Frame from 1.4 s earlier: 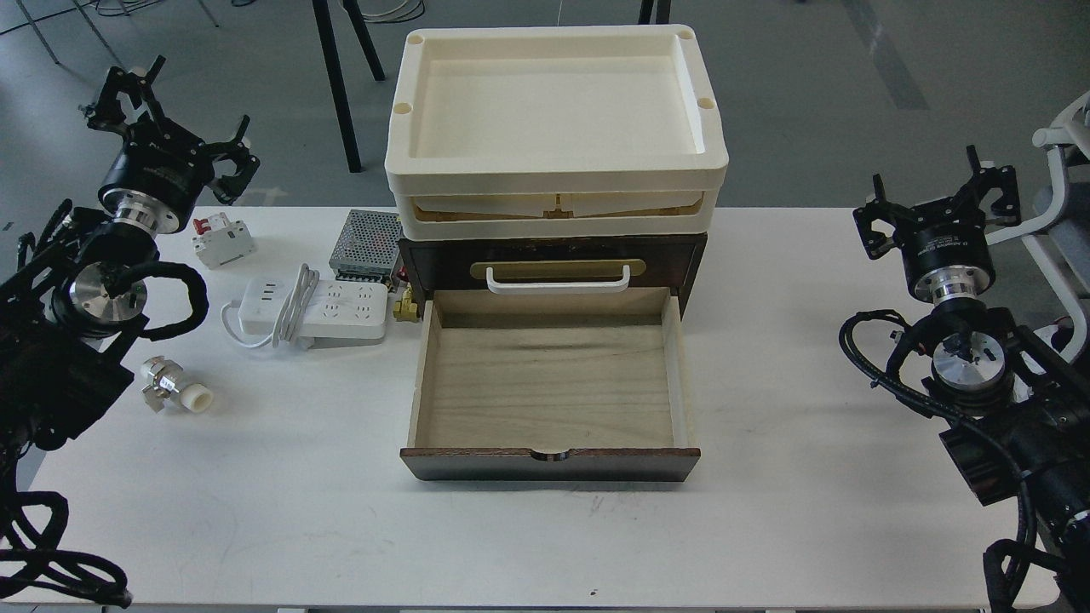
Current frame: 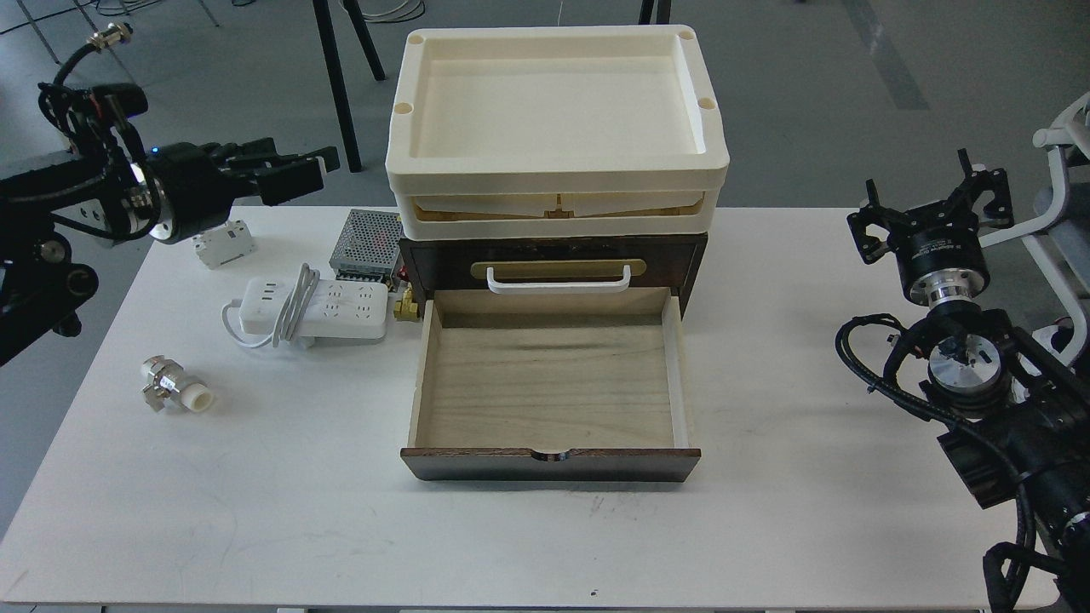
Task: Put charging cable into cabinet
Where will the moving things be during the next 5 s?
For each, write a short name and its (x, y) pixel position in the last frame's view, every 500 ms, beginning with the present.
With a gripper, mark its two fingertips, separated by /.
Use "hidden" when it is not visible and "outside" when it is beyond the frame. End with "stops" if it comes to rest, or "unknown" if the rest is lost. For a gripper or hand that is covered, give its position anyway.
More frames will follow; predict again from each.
white power strip with cable: (308, 310) (308, 310) (308, 310) (311, 311) (291, 275) (187, 102) (363, 109) (546, 231) (565, 364) (545, 377) (540, 385)
robot's left gripper: (328, 175)/(271, 168) (338, 284)/(286, 273) (317, 304)/(273, 295) (302, 303)/(294, 302) (273, 274)/(273, 274) (136, 84)/(136, 84) outside (573, 269)/(573, 269) (545, 347)/(545, 347) (505, 354)/(504, 354) (530, 361)/(512, 350)

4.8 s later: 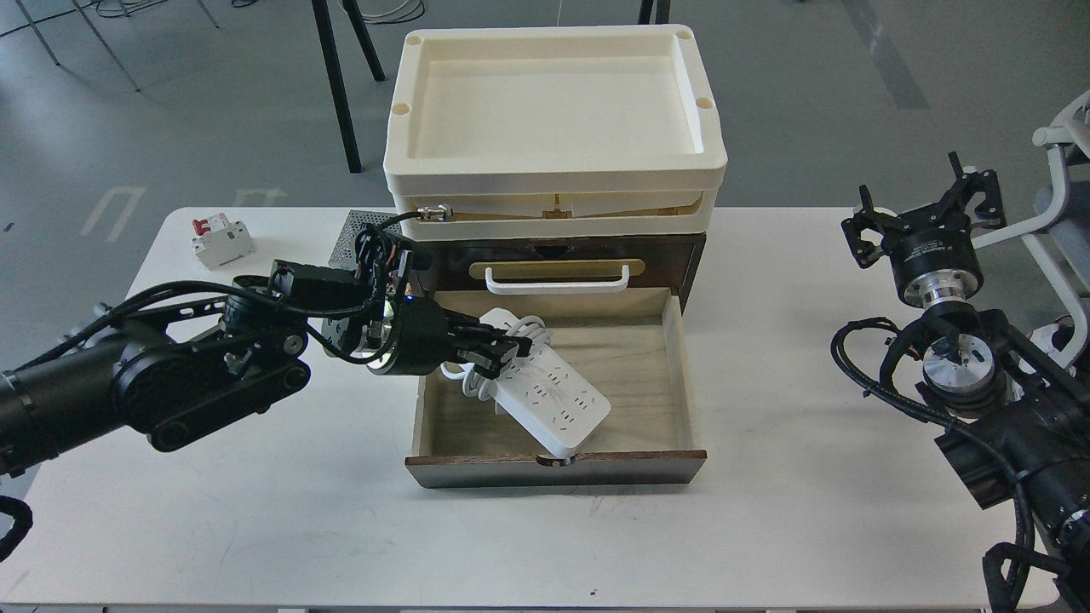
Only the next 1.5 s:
robot's left gripper: (513, 357)/(510, 355) (534, 363)/(508, 348) (524, 25)/(518, 96) outside/(237, 2)

